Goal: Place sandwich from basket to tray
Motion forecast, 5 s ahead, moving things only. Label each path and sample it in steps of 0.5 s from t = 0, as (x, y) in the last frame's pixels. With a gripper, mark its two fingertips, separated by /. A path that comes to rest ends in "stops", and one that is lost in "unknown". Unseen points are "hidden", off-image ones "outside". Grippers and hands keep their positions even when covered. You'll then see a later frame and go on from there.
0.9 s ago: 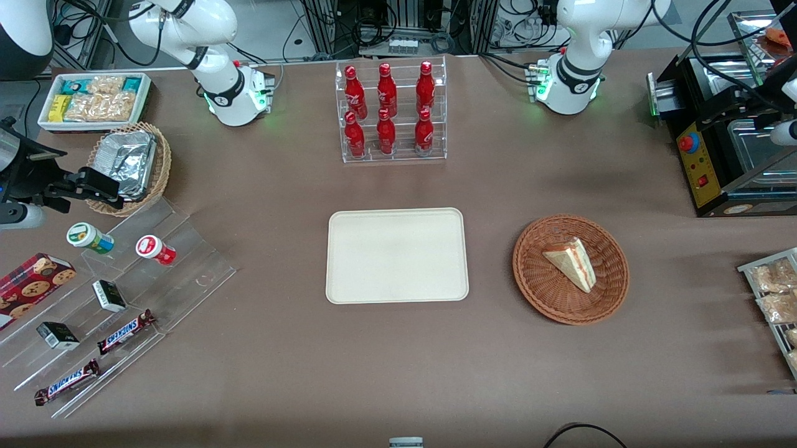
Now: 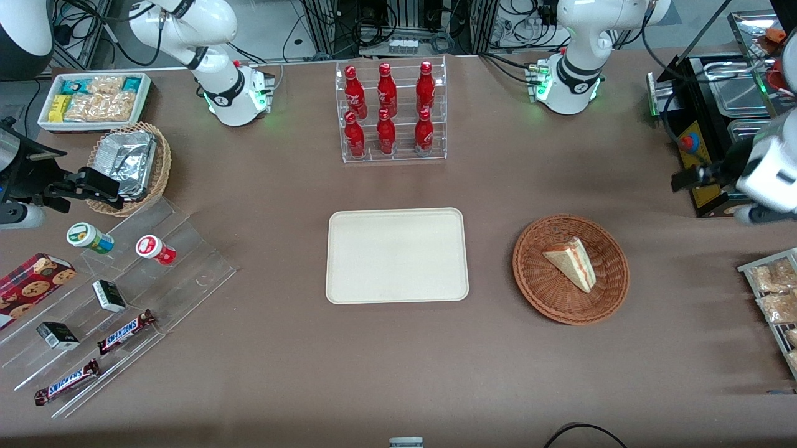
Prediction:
triangular sandwich: (572, 263) (572, 263) (572, 263) (572, 263) (572, 263) (572, 263) (574, 265) (548, 265) (510, 263) (466, 260) (433, 255)
gripper: (675, 188)/(723, 179) (645, 239)/(682, 219) (593, 263)/(622, 241) (576, 266)/(602, 243) (564, 269)/(589, 247) (563, 265)/(587, 243) (571, 259)/(580, 251) (574, 251)/(579, 247) (516, 241)/(522, 238) (460, 239)/(466, 237) (429, 237)/(435, 236)

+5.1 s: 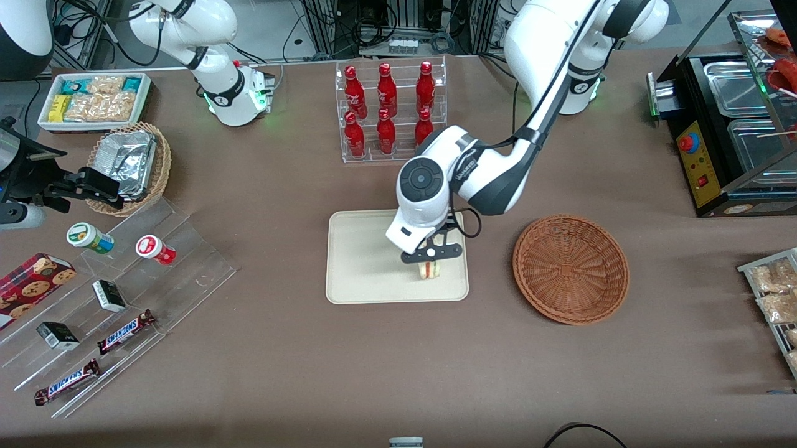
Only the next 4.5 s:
triangular sandwich: (427, 254) (414, 245) stops
gripper: (426, 237)/(431, 236) (413, 229)/(418, 229) (410, 235)/(415, 234) (412, 236)/(417, 236) (408, 236)/(421, 235) (399, 236)/(435, 232) (460, 219)/(503, 207) (544, 211)/(589, 191) (610, 200)/(658, 183) (668, 168)/(720, 159)

